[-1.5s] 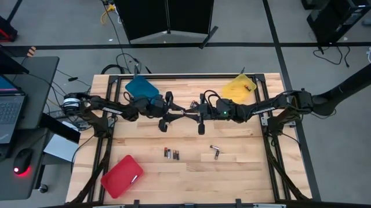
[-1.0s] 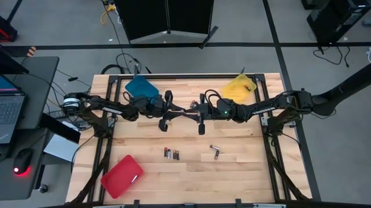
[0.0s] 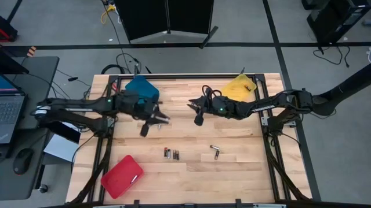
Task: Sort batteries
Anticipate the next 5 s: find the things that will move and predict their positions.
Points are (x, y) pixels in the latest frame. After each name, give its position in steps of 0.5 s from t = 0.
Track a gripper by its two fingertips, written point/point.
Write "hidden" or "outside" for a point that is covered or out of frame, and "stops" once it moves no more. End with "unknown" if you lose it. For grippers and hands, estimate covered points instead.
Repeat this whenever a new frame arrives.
silver and black battery: (169, 120) hidden hidden hidden hidden (131, 178) stops
robot's left gripper: (169, 120)/(168, 123) (138, 144)/(138, 146) (130, 164)/(130, 166) (131, 170)/(131, 172) (132, 171)/(132, 174) (128, 162)/(127, 165) (148, 149)/(148, 149) (165, 137)/(165, 137) (166, 132)/(166, 132) stops
robot's right gripper: (188, 104)/(189, 101) (189, 104)/(190, 103) (190, 104)/(190, 104) (191, 105)/(191, 104) (191, 105)/(191, 104) (191, 105)/(191, 104) (192, 112)/(192, 111) (191, 123)/(191, 122) (185, 145)/(185, 141) (180, 162)/(180, 148) (179, 164)/(178, 149)

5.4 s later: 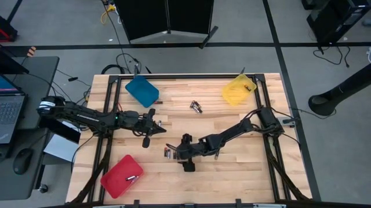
black and copper battery: (177, 155) (177, 155) hidden hidden hidden hidden (183, 83) hidden hidden hidden hidden
robot's left gripper: (166, 131)/(166, 132) (166, 131)/(166, 131) (168, 125)/(168, 125) (172, 114)/(172, 114) (182, 100)/(182, 102) (185, 82)/(185, 85) (182, 83)/(182, 85) (184, 84)/(184, 87) (181, 80)/(181, 81) (156, 83)/(157, 85) (141, 90)/(142, 91)
robot's right gripper: (178, 163)/(178, 149) (178, 162)/(178, 150) (183, 154)/(183, 145) (191, 128)/(193, 120) (187, 108)/(188, 100) (189, 91)/(190, 83) (182, 87)/(184, 78) (180, 90)/(182, 81) (184, 87)/(187, 76) (191, 93)/(192, 93) (193, 100)/(193, 99)

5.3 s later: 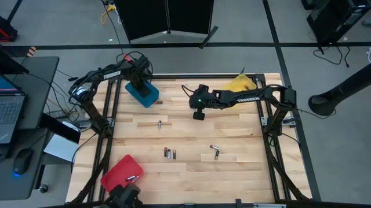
robot's left gripper: (141, 89)/(142, 91) (143, 91)/(144, 92) (144, 91)/(146, 93) (144, 86)/(147, 89) (156, 79)/(157, 81) (155, 81)/(156, 83) (154, 80)/(155, 81) (154, 80)/(155, 81) (154, 80)/(155, 82) (154, 79)/(155, 81) (153, 78)/(154, 79)
robot's right gripper: (192, 103)/(193, 102) (192, 103)/(192, 103) (192, 105)/(192, 104) (188, 108)/(188, 108) (175, 112)/(175, 111) (163, 111)/(163, 108) (160, 108)/(161, 100) (159, 106)/(161, 101) (159, 104)/(162, 99) stops

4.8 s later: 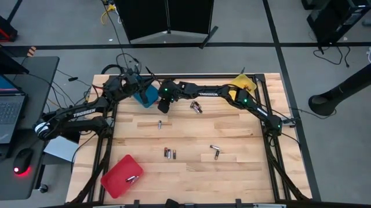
robot's left gripper: (153, 77)/(154, 79) (155, 84)/(155, 84) (146, 78)/(146, 78) stops
robot's right gripper: (159, 103)/(161, 98) (159, 103)/(162, 99) (159, 104)/(161, 100) (159, 105)/(161, 101) (159, 105)/(160, 102) (159, 106)/(160, 103) (159, 107)/(160, 104) (159, 108)/(160, 105) (159, 108)/(160, 106) stops

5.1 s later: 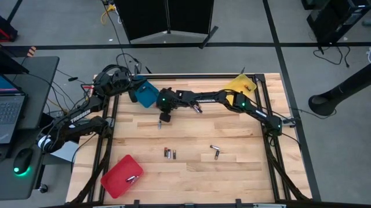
robot's left gripper: (147, 79)/(147, 79) (147, 79)/(147, 79) (146, 78)/(146, 78) (146, 79)/(147, 79) (147, 79)/(147, 79) (147, 79)/(147, 79) (147, 79)/(147, 79) (149, 82)/(149, 82) (156, 87)/(156, 87) stops
robot's right gripper: (161, 110)/(161, 109) (166, 103)/(166, 102) (182, 99)/(183, 97) (220, 95)/(221, 94) (238, 92)/(239, 91) (240, 93)/(241, 92) (238, 93)/(244, 91) (237, 85)/(241, 83) (208, 106)/(209, 105) (200, 115)/(204, 112) (200, 114)/(203, 112)

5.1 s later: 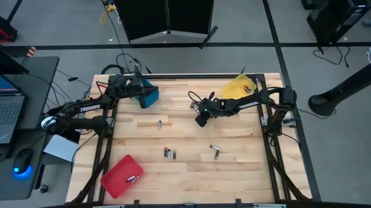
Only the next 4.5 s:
black and copper battery: (197, 109) (195, 110) (186, 107) (176, 99) (175, 100) (173, 97) (171, 93) (168, 89) hidden hidden
robot's left gripper: (159, 88)/(159, 88) (159, 88)/(159, 88) (166, 95)/(166, 95) (168, 94)/(168, 98) (175, 96)/(173, 102) (176, 100)/(176, 102) (176, 97)/(175, 99) (168, 85)/(168, 86) (152, 85)/(153, 86) (148, 92)/(149, 93)
robot's right gripper: (200, 114)/(202, 112) (201, 114)/(202, 113) (189, 111)/(190, 110) (179, 104)/(180, 102) (178, 104)/(178, 102) (178, 104)/(178, 103) (178, 104)/(180, 98) (183, 106)/(187, 99) (188, 107)/(189, 106) (190, 108)/(190, 108)

